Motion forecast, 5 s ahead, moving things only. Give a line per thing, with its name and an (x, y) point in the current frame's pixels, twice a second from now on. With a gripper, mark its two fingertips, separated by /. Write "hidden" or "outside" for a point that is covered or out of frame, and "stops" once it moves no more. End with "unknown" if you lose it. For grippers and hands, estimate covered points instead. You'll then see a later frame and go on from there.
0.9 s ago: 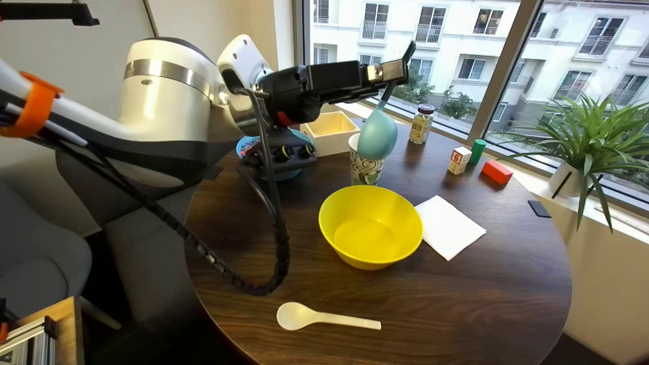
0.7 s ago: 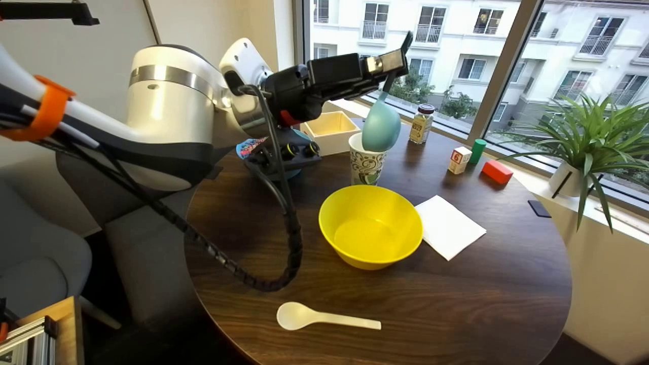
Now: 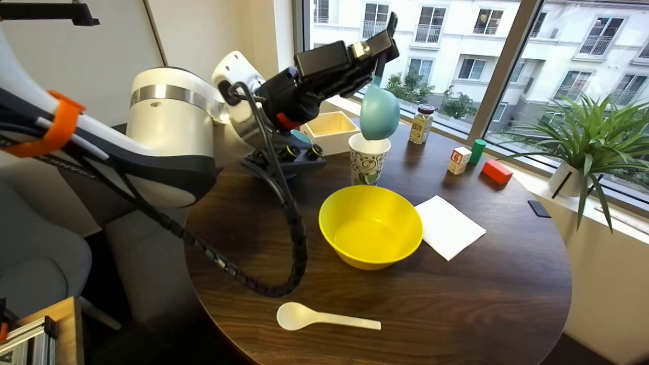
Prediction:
teal measuring scoop: (381, 92) (378, 88) (378, 85) (359, 79) (353, 83) (378, 95) (372, 127) (353, 165) (323, 190) (294, 203) (271, 211)
small colorful candy pieces: hidden (362, 234) (379, 234) stops
gripper: (389, 36)/(394, 44) (381, 32)/(387, 40) (379, 28)/(385, 37) (343, 24)/(350, 33) (356, 20)/(365, 30) (399, 26)/(407, 32) (406, 86)/(412, 85) (390, 151)/(395, 143) (355, 198)/(361, 188) (314, 218)/(322, 208) (293, 237)/(302, 227)

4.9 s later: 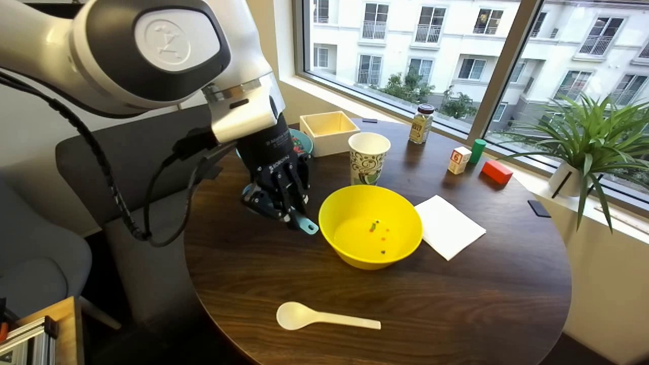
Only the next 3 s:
teal measuring scoop: (274, 206) (263, 225) (262, 240) (261, 248) stops
gripper: (296, 229)/(305, 219) (287, 249)/(296, 240) (286, 266)/(294, 257) (278, 269)/(300, 243) (265, 247)/(297, 218) (261, 226)/(290, 199) (260, 205)/(281, 180)

